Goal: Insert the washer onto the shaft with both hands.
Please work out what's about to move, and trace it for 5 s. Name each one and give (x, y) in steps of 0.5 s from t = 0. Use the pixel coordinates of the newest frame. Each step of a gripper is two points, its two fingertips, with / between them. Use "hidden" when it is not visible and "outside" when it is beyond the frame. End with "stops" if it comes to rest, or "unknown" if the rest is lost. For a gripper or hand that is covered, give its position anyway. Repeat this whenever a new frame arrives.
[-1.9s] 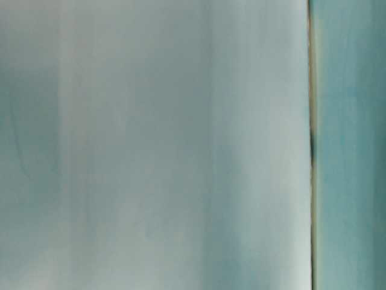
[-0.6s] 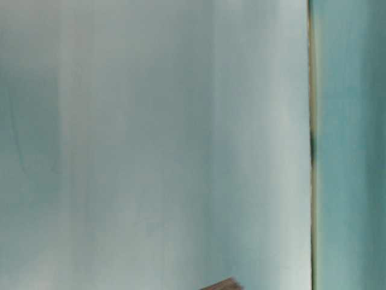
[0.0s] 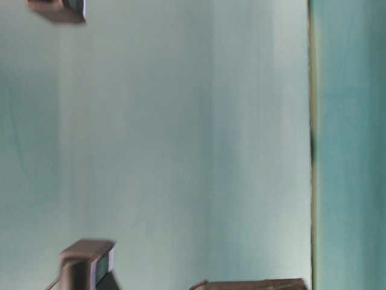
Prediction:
left gripper: (302, 281)/(306, 289) (339, 274)/(344, 285) (346, 273)/(351, 283) (361, 264)/(364, 278) (379, 252)/(380, 271) outside outside outside outside outside outside
right gripper: outside (299, 2)/(299, 0) (312, 7)/(314, 1) (334, 16)/(342, 3) (358, 25)/(374, 6) outside outside outside outside outside outside

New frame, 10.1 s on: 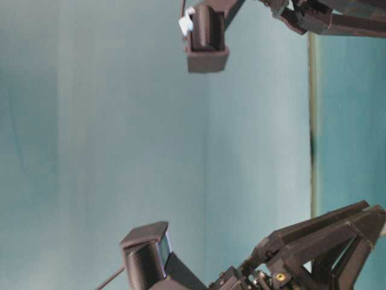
metal washer: (379, 227) (353, 205) (325, 186) (335, 182) (346, 168) (350, 155) (358, 147) (363, 139) (369, 127) (372, 116) (377, 109)
threaded metal shaft: hidden hidden (375, 79) (383, 64) (385, 89) (384, 97) (382, 100) (380, 99) stops
left gripper: (366, 204)/(382, 211) (338, 185)/(353, 191) (310, 168)/(322, 172) (319, 164)/(332, 167) (330, 151)/(342, 152) (335, 139)/(346, 140) (342, 131)/(353, 131) (346, 124)/(357, 122) (352, 113)/(363, 110) (355, 102)/(366, 97) (362, 97)/(373, 91)
right gripper: outside outside (381, 63)/(385, 54) (385, 47)/(385, 38) outside (385, 79)/(385, 69) (384, 81)/(385, 71) (383, 83)/(385, 72) stops

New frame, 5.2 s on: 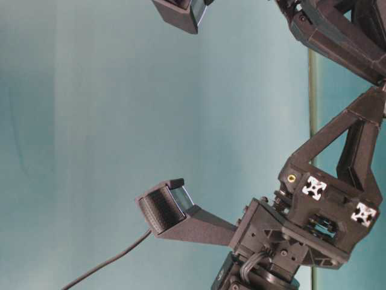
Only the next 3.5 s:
metal washer: (381, 108) (383, 103) hidden hidden (380, 94) stops
left gripper: (367, 96)/(378, 90) (371, 87)/(381, 81) (373, 80)/(382, 75) (371, 81)/(381, 75) (363, 84)/(375, 80) (363, 111)/(374, 111) (341, 145)/(360, 141) (340, 174)/(360, 176)

